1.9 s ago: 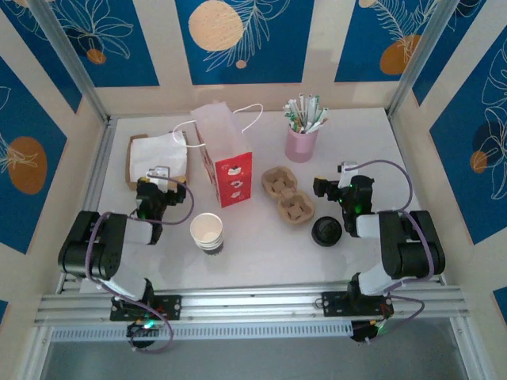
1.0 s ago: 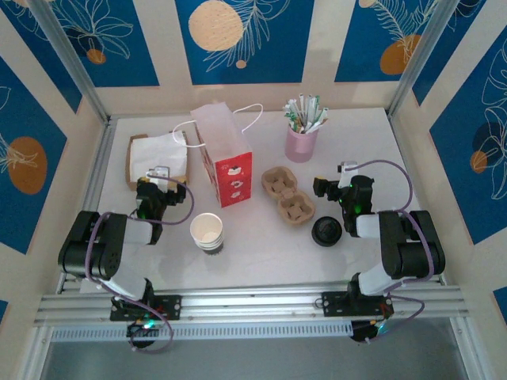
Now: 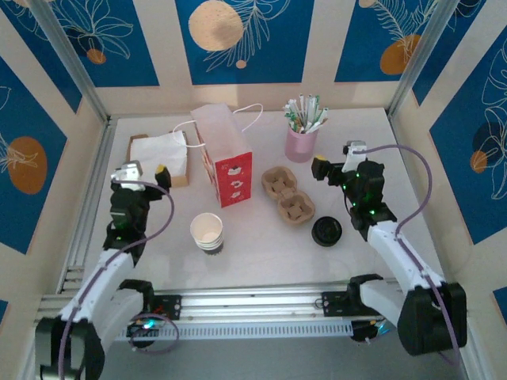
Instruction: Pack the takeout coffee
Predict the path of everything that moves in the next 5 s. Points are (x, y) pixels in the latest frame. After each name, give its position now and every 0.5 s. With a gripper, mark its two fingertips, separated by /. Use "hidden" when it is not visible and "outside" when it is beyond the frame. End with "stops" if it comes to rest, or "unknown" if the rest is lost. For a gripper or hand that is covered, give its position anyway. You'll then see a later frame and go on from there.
paper coffee cup: (208, 231) (208, 231) (208, 231) (208, 231) (208, 231) (208, 231) (208, 231) (208, 231) (208, 231) (206, 228) (204, 221)
robot's left gripper: (129, 171)/(159, 166) (124, 190)/(151, 182) (148, 204)/(170, 193) (164, 218)/(176, 211) (180, 242)/(187, 235) (187, 249)/(194, 242) stops
robot's right gripper: (318, 157)/(346, 155) (316, 164)/(342, 168) (306, 181)/(324, 186) (255, 202)/(269, 197) (226, 213)/(238, 206) (215, 222)/(224, 216) (217, 221)/(223, 217) (219, 220)/(222, 218) (220, 218)/(221, 218) (219, 214)/(220, 214) (218, 209)/(219, 209)

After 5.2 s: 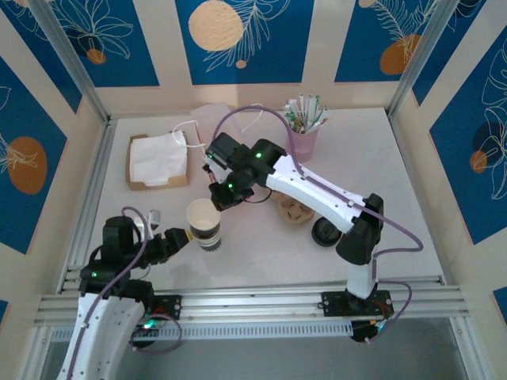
paper coffee cup: (204, 218) (232, 219) (262, 220) (288, 221) (288, 226) (289, 225) (286, 228) (279, 236) (272, 244) stops
stack of paper cups: (206, 234) (206, 234) (206, 234) (206, 234) (206, 233) (204, 233) (199, 232) (187, 231) (172, 230) stops
robot's left gripper: (183, 244)/(191, 236) (170, 227)/(184, 219) (202, 202)/(221, 200) (248, 213)/(265, 217) (241, 232)/(252, 234) (231, 239)/(242, 243) (221, 238)/(231, 241) (203, 240)/(213, 243) (193, 240)/(204, 242) (205, 230)/(223, 233) (224, 221)/(253, 228)
robot's right gripper: (219, 206)/(219, 206) (251, 186)/(252, 186) (295, 202)/(296, 202) (305, 217)/(306, 217) (305, 221)/(305, 221) (305, 220)/(306, 220) (301, 222)/(301, 222) (292, 230)/(293, 230) (283, 234)/(288, 233) (283, 224)/(306, 221) (311, 212)/(341, 219)

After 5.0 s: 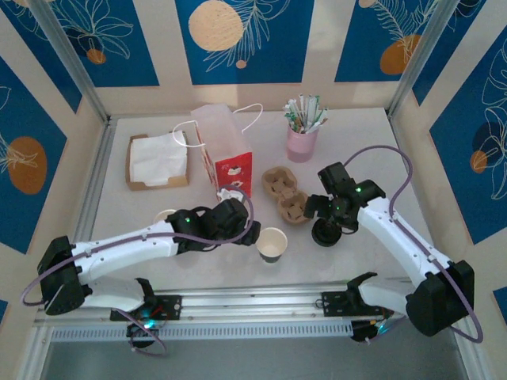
black plastic lid: (326, 230) (326, 230) (326, 230) (326, 230) (326, 230) (326, 230) (326, 230) (326, 227) (309, 231) (293, 235) (276, 238)
robot's left gripper: (225, 220)/(254, 227) (228, 218)/(257, 225) (228, 219)/(257, 226) (228, 219)/(257, 226) (228, 219)/(257, 226) (228, 219)/(257, 227) (228, 219)/(257, 227) (228, 219)/(257, 226) (223, 216)/(251, 223) (213, 220)/(239, 223) (209, 222)/(235, 225)
robot's right gripper: (312, 213)/(342, 220) (321, 217)/(347, 227) (318, 222)/(342, 231) (318, 223)/(340, 232) (317, 223)/(341, 232) (318, 223)/(339, 232) (319, 224)/(339, 232) (320, 220)/(340, 228) (304, 209)/(323, 213) (277, 224)/(297, 221) (266, 237)/(286, 231)

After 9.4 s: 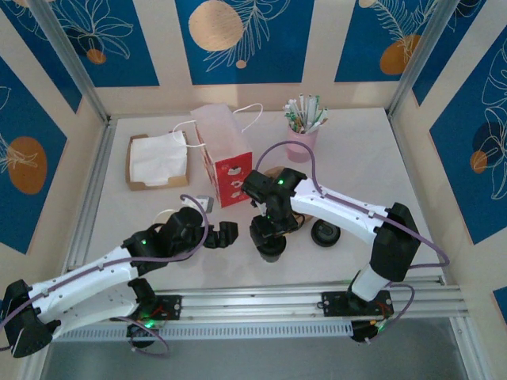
robot's left gripper: (209, 223)/(235, 225) (210, 223)/(235, 226) (211, 223)/(236, 226) (212, 224)/(237, 227) (224, 227)/(242, 229) (236, 231)/(250, 232) stops

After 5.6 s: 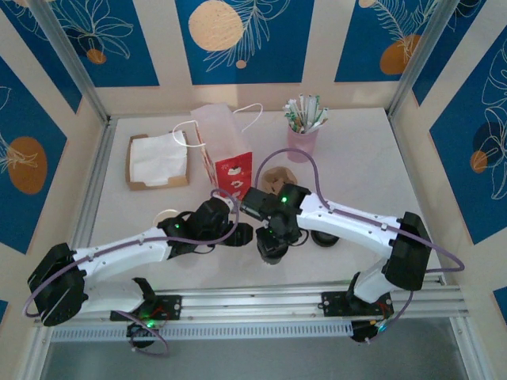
robot's left gripper: (237, 231)/(251, 232) (237, 230)/(251, 232) (233, 216)/(252, 219) (225, 193)/(248, 201) (241, 209)/(262, 213) (247, 217)/(259, 219) (254, 219)/(264, 220) (257, 214)/(266, 212) stops
robot's right gripper: (269, 248)/(282, 242) (269, 249)/(282, 243) (264, 237)/(284, 227) (285, 216)/(315, 207) (286, 196)/(314, 193) (284, 189)/(300, 187) (283, 190)/(298, 186) (285, 192)/(298, 189) stops

